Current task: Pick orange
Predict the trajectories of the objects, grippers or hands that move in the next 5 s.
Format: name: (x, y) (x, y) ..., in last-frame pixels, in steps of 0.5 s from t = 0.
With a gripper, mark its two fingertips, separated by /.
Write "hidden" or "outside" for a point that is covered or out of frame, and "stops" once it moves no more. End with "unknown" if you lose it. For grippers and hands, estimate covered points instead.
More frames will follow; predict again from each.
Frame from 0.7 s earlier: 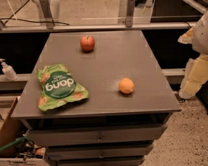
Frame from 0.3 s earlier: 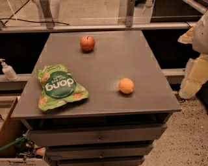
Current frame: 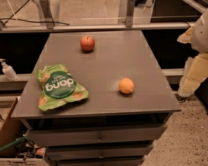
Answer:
robot gripper: (182, 95)/(178, 40) (172, 103)/(172, 54) (159, 109)/(162, 64) (144, 111)/(149, 69) (133, 109)/(139, 69) (125, 107)/(131, 69) (125, 106)/(130, 68) (125, 102)/(130, 69) (122, 94)/(125, 76) (121, 92)/(124, 78) (120, 91)/(122, 77)

